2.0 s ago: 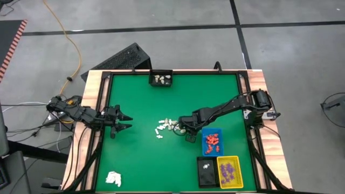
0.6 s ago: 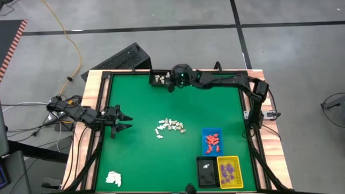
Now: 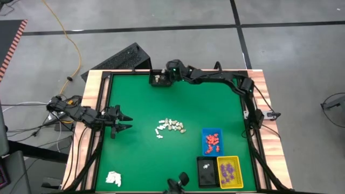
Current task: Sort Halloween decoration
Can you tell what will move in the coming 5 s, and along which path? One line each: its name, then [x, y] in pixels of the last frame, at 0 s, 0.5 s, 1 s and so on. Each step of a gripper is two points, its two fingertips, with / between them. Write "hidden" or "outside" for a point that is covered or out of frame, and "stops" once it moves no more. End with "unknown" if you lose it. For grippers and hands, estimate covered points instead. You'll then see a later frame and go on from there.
beige miniature skull: [163, 71] hidden [167, 81] [167, 81] [167, 81] [167, 81] [167, 81] [167, 81] hidden hidden hidden
beige miniature skull: [181, 125] [181, 125] [181, 125] [181, 125] [180, 124] [178, 124] [177, 123] [169, 101] [164, 88] [161, 79] [160, 78]
robot's right gripper: [163, 74]/[165, 72] [164, 78]/[168, 75] [176, 106]/[179, 101] [180, 126]/[182, 121] [180, 127]/[182, 122] [180, 125]/[181, 123] [179, 122]/[180, 120] [168, 102]/[169, 101] [168, 78]/[169, 77] [164, 77]/[166, 75] [162, 76]/[167, 73]

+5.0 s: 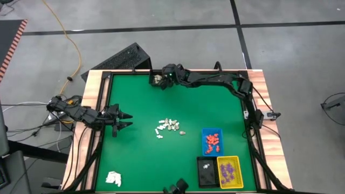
beige miniature skull: [182, 133] hidden hidden hidden hidden [182, 133] [182, 133] [182, 131] [179, 123] [173, 102] [166, 86]
robot's right gripper: [162, 76]/[167, 73] [173, 87]/[176, 82] [187, 125]/[189, 120] [180, 135]/[181, 130] [181, 134]/[182, 129] [182, 134]/[183, 130] [183, 133]/[183, 132] [183, 132]/[183, 131] [180, 124]/[180, 123] [173, 104]/[173, 103] [167, 79]/[168, 78]

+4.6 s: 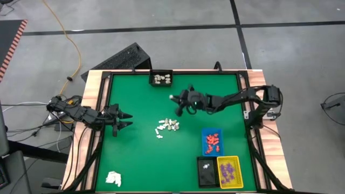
beige miniature skull: [171, 97] [165, 84] [162, 75] [163, 78] stops
beige miniature skull: [177, 127] [177, 127] [177, 127] [177, 127] [177, 127] [177, 127] [177, 127] [176, 126] [176, 127] [177, 129] [170, 117]
robot's right gripper: [172, 98]/[173, 97] [166, 77]/[167, 76] [162, 77]/[164, 76] [162, 81]/[165, 77] [178, 104]/[180, 99] [176, 124]/[178, 120] [174, 128]/[177, 124] [176, 127]/[177, 124] [176, 126]/[176, 125] [176, 128]/[176, 128] [171, 116]/[171, 116]

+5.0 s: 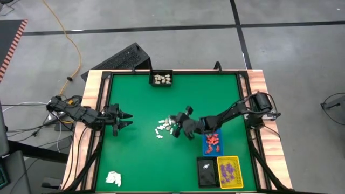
beige miniature skull: [170, 117] [167, 92] [165, 76] [164, 77] stops
robot's right gripper: [171, 116]/[171, 116] [166, 88]/[166, 88] [167, 74]/[167, 74] [166, 74]/[168, 73] [161, 90]/[163, 86] [168, 115]/[169, 111] [171, 123]/[171, 119] [172, 123]/[172, 119] [174, 123]/[174, 118] stops

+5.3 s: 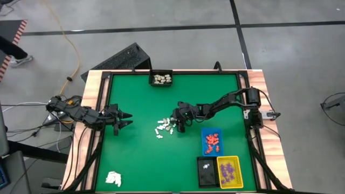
beige miniature skull: [172, 119] [171, 111] [169, 103] [168, 94] [167, 87] [167, 80] [167, 73] [167, 76] stops
robot's right gripper: [172, 124]/[172, 118] [172, 122]/[173, 119] [171, 117]/[172, 115] [166, 94]/[167, 92] [169, 72]/[171, 71] [165, 72]/[167, 71] [164, 72]/[167, 70] [162, 77]/[166, 74] [170, 120]/[169, 115] [173, 133]/[172, 127] [175, 131]/[175, 126]

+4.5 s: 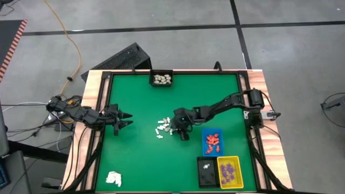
small white ghost figure: hidden hidden hidden [180, 123] [182, 123] [182, 122] [191, 137] [204, 162] [207, 166] [207, 168] [208, 170]
robot's right gripper: [173, 133]/[172, 127] [175, 131]/[175, 126] [179, 126]/[178, 121] [179, 124]/[179, 119] [183, 122]/[183, 118] [183, 119]/[183, 119] [190, 137]/[190, 136] [207, 168]/[207, 167] [207, 171]/[207, 170] [205, 172]/[206, 167] [180, 143]/[180, 138]

